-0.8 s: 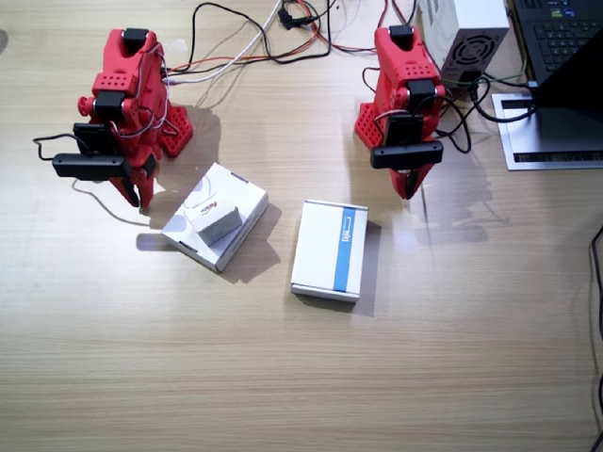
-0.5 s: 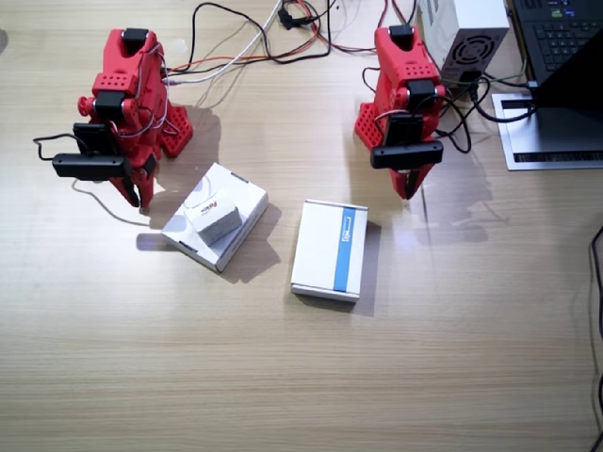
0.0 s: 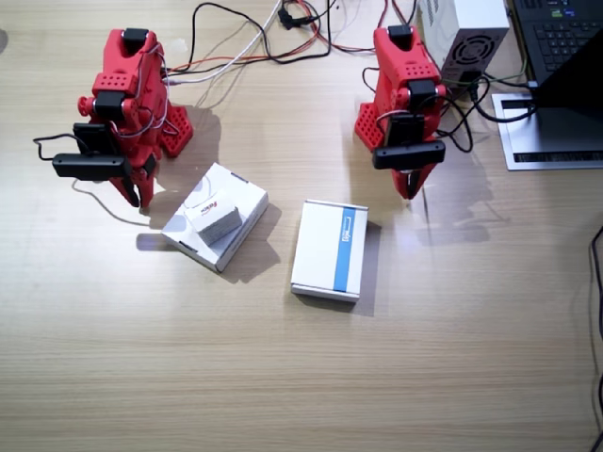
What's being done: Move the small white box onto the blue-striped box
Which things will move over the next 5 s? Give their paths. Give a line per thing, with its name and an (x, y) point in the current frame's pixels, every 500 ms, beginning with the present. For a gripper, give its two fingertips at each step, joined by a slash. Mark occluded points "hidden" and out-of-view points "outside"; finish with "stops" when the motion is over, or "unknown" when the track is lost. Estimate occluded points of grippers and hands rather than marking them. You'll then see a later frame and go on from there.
small white box: (213, 218) (213, 218) (213, 218) (213, 218) (213, 218) (213, 218) (217, 220) (228, 226) (239, 231) (301, 245) hidden
robot's left gripper: (409, 200)/(409, 200) (389, 198)/(389, 198) (370, 177)/(369, 177) (302, 176)/(281, 190) (293, 207)/(247, 226) (276, 221)/(235, 197) (241, 223)/(206, 193) (224, 236)/(208, 221) (236, 236)/(224, 228) (320, 248)/(305, 247) (343, 246)/(312, 247)

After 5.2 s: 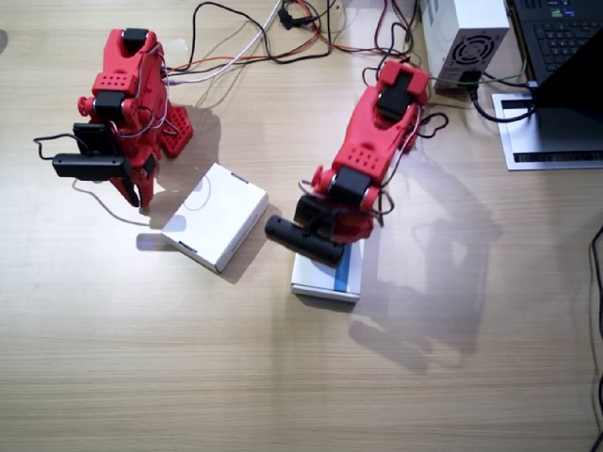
robot's left gripper: (344, 244)/(305, 245) (397, 202)/(356, 202) (430, 214)/(395, 224) (404, 201)/(404, 201) stops

